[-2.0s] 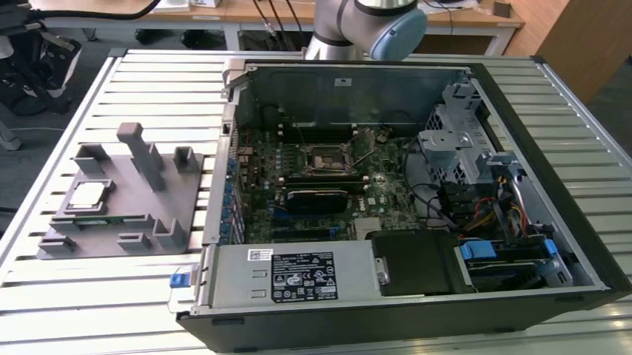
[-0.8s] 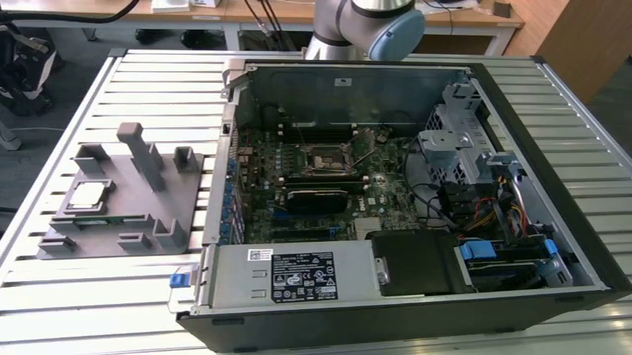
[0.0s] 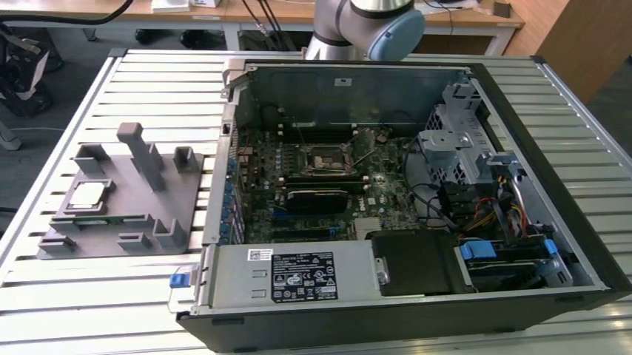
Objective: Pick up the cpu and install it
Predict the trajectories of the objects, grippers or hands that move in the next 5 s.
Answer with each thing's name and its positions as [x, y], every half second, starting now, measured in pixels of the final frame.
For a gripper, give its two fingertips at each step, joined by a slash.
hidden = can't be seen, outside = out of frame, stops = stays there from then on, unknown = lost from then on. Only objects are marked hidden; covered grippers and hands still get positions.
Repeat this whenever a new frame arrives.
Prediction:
gripper: [42, 133]/[42, 133] [39, 133]/[39, 133] [38, 134]/[37, 134] [38, 135]/[37, 135] [39, 137]/[39, 137] [40, 141]/[39, 141] [46, 145]/[35, 145] [56, 148]/[29, 147] [64, 150]/[24, 149] [71, 153]/[21, 152] [75, 158]/[21, 157]

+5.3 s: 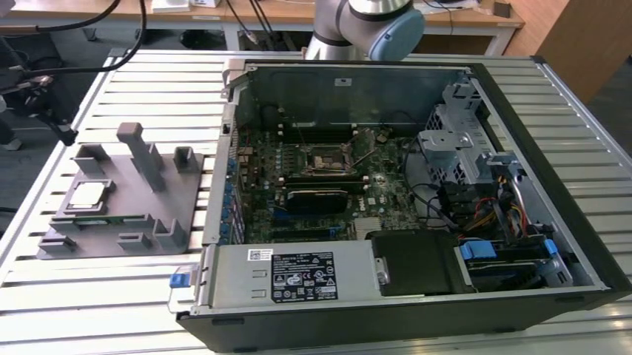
gripper: [76, 160]/[22, 160] [78, 163]/[24, 164] [79, 165]/[26, 167] [80, 166]/[27, 167] [81, 167]/[28, 168] [81, 168]/[29, 169] [82, 169]/[30, 170] [83, 170]/[31, 171] stops

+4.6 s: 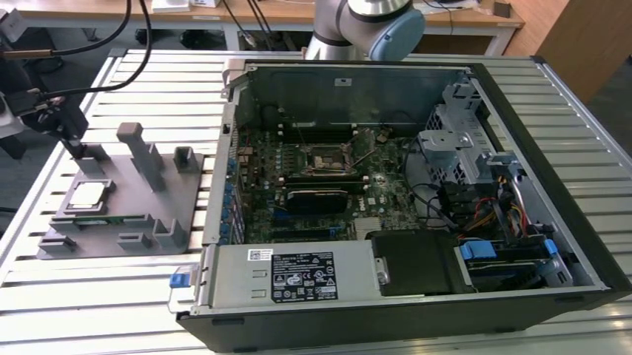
gripper: [85, 172]/[33, 174] [85, 173]/[34, 174] [86, 174]/[35, 175] [87, 175]/[36, 176] [88, 176]/[37, 177] [89, 177]/[38, 179] [90, 179]/[40, 180] [91, 180]/[41, 182] [92, 181]/[42, 183] stops

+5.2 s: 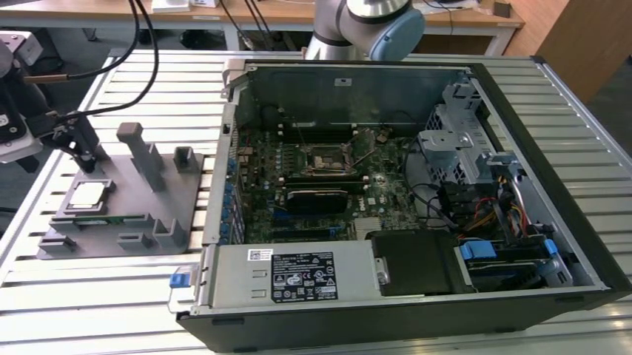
gripper: [95, 184]/[45, 186] [95, 185]/[46, 187] [96, 187]/[47, 189] [97, 188]/[49, 191] [99, 190]/[50, 193] [100, 191]/[51, 195] [101, 193]/[53, 196] [103, 196]/[56, 199] [106, 199]/[59, 202] [107, 202]/[64, 205] [108, 204]/[67, 206]

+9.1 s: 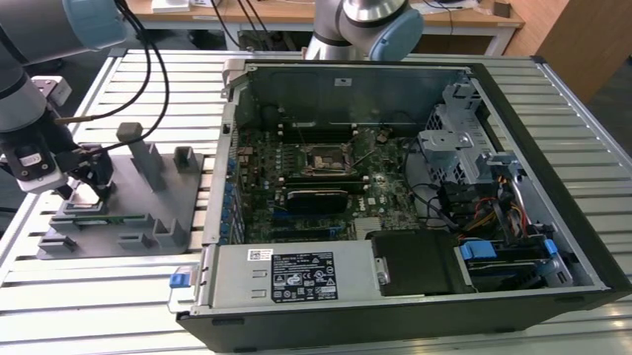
silver cpu chip: [87, 194] [86, 193] [85, 192] [83, 191] [82, 190] [81, 188] [79, 186] [77, 184] [75, 181] [73, 179] [71, 177]
gripper: [110, 209]/[76, 211] [107, 210]/[80, 211] [106, 209]/[79, 210] [104, 207]/[77, 208] [103, 206]/[76, 207] [102, 205]/[75, 206] [101, 204]/[74, 205] [100, 201]/[72, 202] [97, 198]/[69, 199] [95, 197]/[67, 198] [94, 194]/[65, 195]

